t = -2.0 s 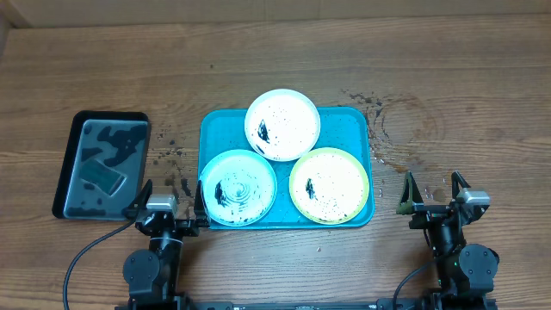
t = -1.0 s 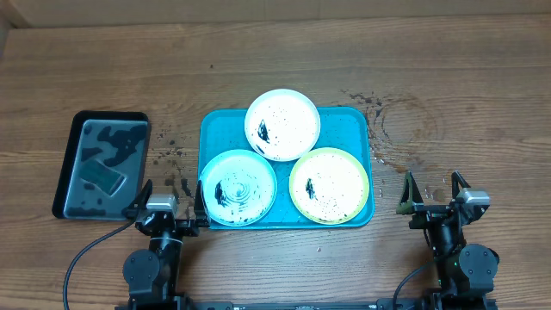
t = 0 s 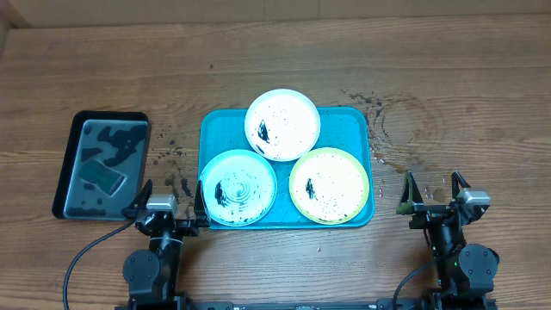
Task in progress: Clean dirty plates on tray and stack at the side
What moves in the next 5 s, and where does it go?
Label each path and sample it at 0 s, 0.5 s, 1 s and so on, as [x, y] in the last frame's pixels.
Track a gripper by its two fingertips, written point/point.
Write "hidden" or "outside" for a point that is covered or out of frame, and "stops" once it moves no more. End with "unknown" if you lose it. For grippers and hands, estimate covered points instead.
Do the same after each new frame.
robot's left gripper: [151, 181]/[197, 181] [147, 166]/[201, 178] [131, 118]/[185, 122] [74, 153]/[112, 120] [84, 183]/[108, 147] [105, 195]/[126, 166] [104, 190]/[121, 168] [110, 185]/[114, 180] [91, 184]/[111, 160] [78, 181]/[102, 151] [88, 164]/[91, 160]

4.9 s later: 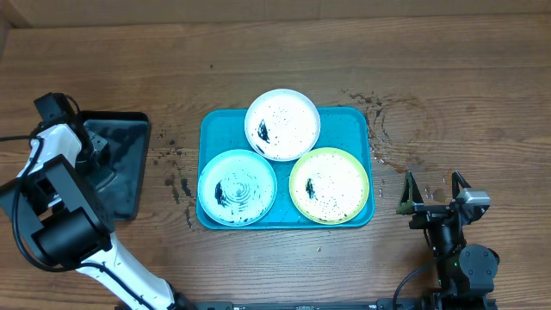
dark green sponge: [97, 175] [99, 174] [104, 173] [105, 173] [105, 173] [106, 172] stops
robot's left gripper: [83, 171]/[97, 153] [81, 185]/[106, 156] [107, 178]/[115, 168] [117, 179]/[118, 177] [94, 181]/[119, 151] [94, 164]/[96, 162] [102, 190]/[124, 164] [120, 178]/[120, 177] [110, 179]/[129, 154] [111, 172]/[111, 172] [99, 163]/[99, 163]

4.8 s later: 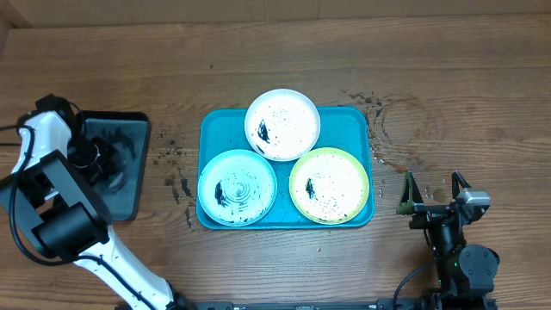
dark green sponge: [108, 174] [111, 167] [114, 161] [107, 148] [99, 139] [98, 141] [98, 145] [98, 148] [103, 155] [97, 146] [113, 129]
robot's left gripper: [112, 177]/[112, 177] [89, 150]/[89, 150] [119, 161]/[119, 161] [117, 142]/[117, 142] [103, 138]/[103, 137] [103, 137]/[103, 137] [107, 147]/[107, 147] [108, 151]/[108, 151] [89, 144]/[89, 143] [94, 144]/[94, 144] [109, 157]/[109, 157]

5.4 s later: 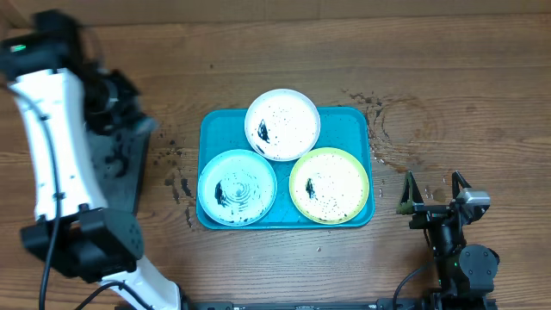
dark green sponge: [138, 124] [225, 156] [240, 176] [244, 180] stops
robot's left gripper: [146, 119]/[146, 119] [251, 171]/[251, 171] [246, 182]/[248, 182] [229, 167]/[251, 165] [175, 133]/[216, 113] [171, 126]/[209, 102] [171, 126]/[209, 102] [172, 126]/[210, 102] [172, 128]/[211, 105] [182, 125]/[223, 107] [192, 136]/[226, 124]
robot's right gripper: [408, 172]/[453, 172] [408, 172]/[453, 172] [408, 172]/[453, 172] [408, 172]/[453, 172] [409, 172]/[454, 172] [407, 205]/[455, 170] [387, 144]/[427, 118] [285, 146]/[317, 146] [270, 159]/[285, 156] [273, 176]/[285, 172] [275, 177]/[280, 176]

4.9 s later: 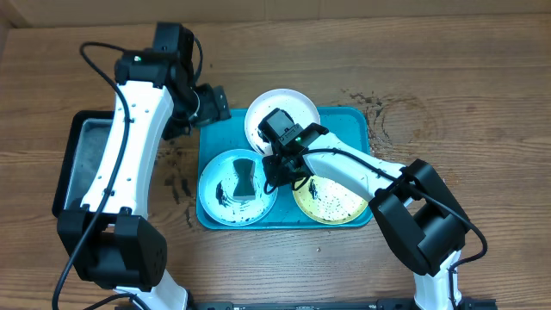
dark green sponge: [244, 179] [244, 179] [244, 179] [239, 180] [235, 184] [239, 185] [228, 182] [219, 173] [245, 168] [232, 162] [241, 165]
light blue plate: [238, 188] [238, 188] [238, 188] [238, 188] [241, 188] [241, 186] [236, 182] [234, 175] [239, 174] stops
white plate: [282, 125] [282, 125] [282, 125] [282, 125] [283, 124] [285, 122] [284, 122] [289, 120] [293, 118] stops
robot's left gripper: [186, 130]/[224, 116] [225, 165]/[249, 161] [234, 177]/[250, 175] [238, 179]/[240, 179] [214, 186]/[214, 186] [252, 198]/[252, 198] [220, 195]/[220, 195] [203, 175]/[203, 175] [246, 166]/[246, 166] [220, 162]/[220, 162] [248, 165]/[248, 165]

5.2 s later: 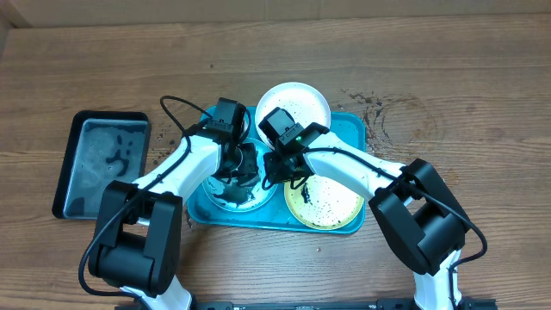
dark green sponge: [247, 167] [226, 171] [158, 131] [129, 139] [121, 145] stops
light blue plate: [240, 175] [243, 184] [236, 166] [238, 128] [236, 124] [233, 118] [231, 126] [288, 116] [384, 92] [397, 108] [408, 121]
robot's left gripper: [242, 167]/[242, 167] [201, 158]/[201, 158] [145, 128]/[145, 128] [124, 135]/[124, 135] [116, 139]/[116, 139] stops
robot's right gripper: [279, 174]/[281, 174] [281, 176]/[281, 176] [272, 153]/[272, 153] [271, 113]/[271, 113] [254, 104]/[254, 104] [253, 97]/[253, 97] [252, 105]/[252, 105] [268, 111]/[268, 111] [426, 104]/[426, 104] [447, 128]/[448, 129] [383, 103]/[399, 111]

